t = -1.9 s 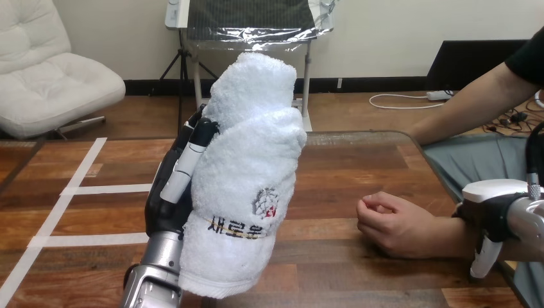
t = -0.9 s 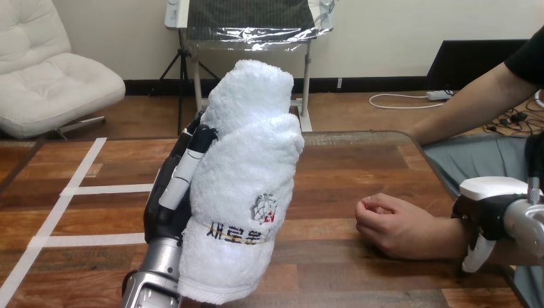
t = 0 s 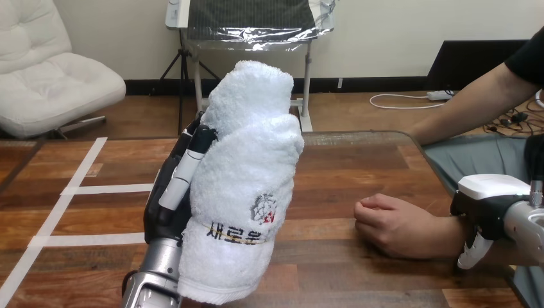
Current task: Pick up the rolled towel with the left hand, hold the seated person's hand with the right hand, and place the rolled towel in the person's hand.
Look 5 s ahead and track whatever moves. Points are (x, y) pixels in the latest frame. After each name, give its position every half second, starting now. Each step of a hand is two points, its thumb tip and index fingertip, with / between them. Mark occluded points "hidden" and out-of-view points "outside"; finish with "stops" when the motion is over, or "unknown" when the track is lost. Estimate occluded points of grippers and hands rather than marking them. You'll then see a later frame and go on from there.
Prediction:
white rolled towel: (241, 182) (241, 182) (241, 182) (243, 185) (247, 183) (250, 182) (253, 180) (267, 166) (286, 162) (295, 171) (301, 182)
left robot hand: (207, 129)/(211, 110) (207, 129)/(211, 110) (207, 129)/(211, 110) (211, 132)/(215, 112) (217, 132)/(223, 117) (223, 133)/(230, 121) (230, 134)/(238, 125) (245, 121)/(253, 114) (268, 116)/(275, 111) (279, 125)/(286, 121) (286, 137)/(294, 132)
right robot hand: (462, 265)/(451, 209) (462, 265)/(453, 209) (462, 265)/(453, 208) (460, 261)/(452, 206) (454, 253)/(449, 197) (447, 245)/(447, 188) (441, 237)/(444, 180) (438, 228)/(442, 167) (435, 221)/(441, 158) stops
person's hand: (360, 201)/(356, 208) (360, 200)/(354, 208) (360, 198)/(348, 208) (360, 192)/(340, 205) (356, 180)/(339, 191) (351, 168)/(339, 177) (347, 156)/(338, 163) (348, 140)/(333, 139) (343, 140)/(328, 120) (340, 145)/(315, 124) (338, 151)/(300, 134)

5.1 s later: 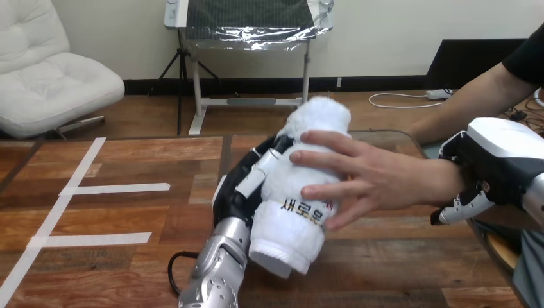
white rolled towel: (300, 185) (305, 196) (309, 200) (311, 200) (313, 200) (314, 198) (320, 190) (328, 175) (332, 161) (334, 153) (337, 149)
left robot hand: (286, 140)/(294, 135) (291, 149)/(298, 144) (293, 153)/(300, 148) (295, 154)/(302, 149) (297, 154)/(303, 149) (298, 153)/(303, 148) (299, 147)/(306, 141) (291, 139)/(306, 141) (291, 134)/(308, 140) (298, 132)/(311, 139) (299, 131)/(312, 138)
right robot hand: (433, 219)/(439, 157) (434, 221)/(441, 159) (435, 222)/(441, 160) (436, 222)/(442, 160) (436, 222)/(442, 160) (436, 222)/(442, 160) (437, 220)/(444, 157) (439, 218)/(443, 152) (438, 218)/(439, 148) (438, 219)/(434, 146) (436, 220)/(430, 145)
person's hand: (338, 154)/(301, 137) (340, 158)/(306, 147) (342, 160)/(310, 151) (343, 160)/(312, 151) (344, 160)/(314, 151) (346, 158)/(315, 150) (361, 140)/(320, 141) (370, 125)/(327, 127) (376, 114)/(332, 116) (380, 110)/(334, 110) (384, 108)/(338, 108)

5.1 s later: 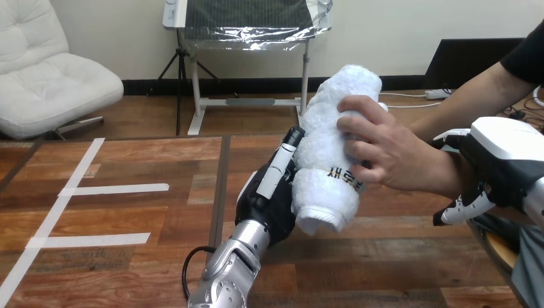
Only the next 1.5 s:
white rolled towel: (337, 149) (338, 148) (337, 140) (337, 132)
left robot hand: (298, 131)/(312, 138) (296, 127)/(310, 134) (289, 111)/(305, 119) (283, 96)/(300, 103)
right robot hand: (435, 220)/(429, 145) (422, 211)/(418, 135) (407, 180)/(411, 107) (392, 150)/(405, 79)
person's hand: (384, 107)/(338, 107) (385, 107)/(339, 107) (386, 100)/(342, 98) (388, 94)/(344, 89)

